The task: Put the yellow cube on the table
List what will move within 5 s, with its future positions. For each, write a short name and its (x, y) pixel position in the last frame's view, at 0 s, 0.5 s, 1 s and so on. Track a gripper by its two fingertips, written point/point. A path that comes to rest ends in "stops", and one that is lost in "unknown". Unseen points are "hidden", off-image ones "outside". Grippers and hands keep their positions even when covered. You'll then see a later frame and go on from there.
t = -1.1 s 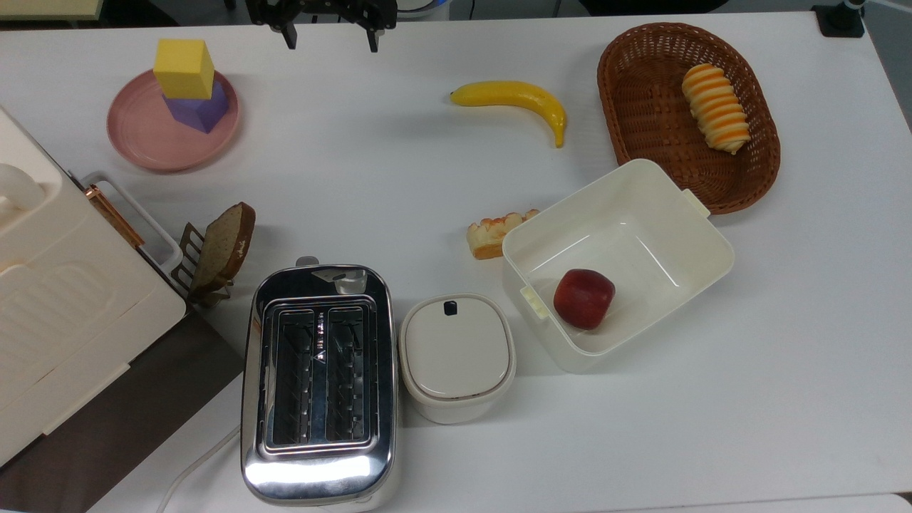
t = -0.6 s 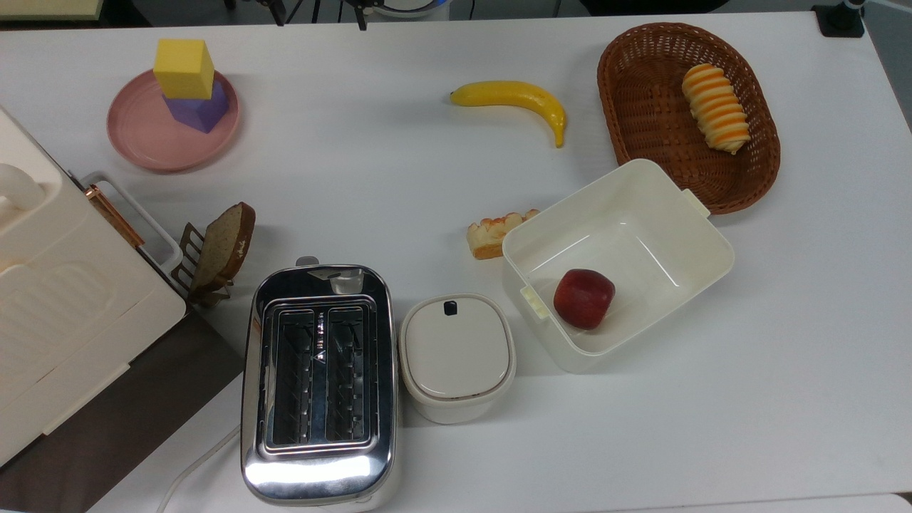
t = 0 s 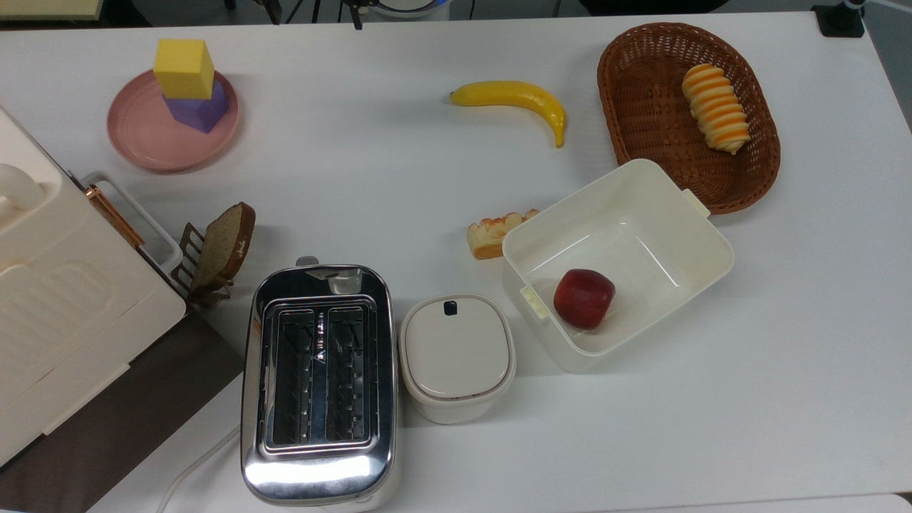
yellow cube: (184, 68) (184, 68) (184, 68) (184, 68) (184, 68) (184, 68) (184, 68) (184, 68) (184, 68) (187, 62) (289, 115)
gripper: (280, 17)/(356, 22) (280, 18)/(356, 23) (280, 19)/(356, 23) (281, 19)/(356, 24) (277, 18)/(353, 23) outside/(260, 8) (146, 3)/(213, 12) (142, 51)/(204, 62) (156, 67)/(212, 73) (169, 62)/(211, 64) (277, 107)/(320, 108)

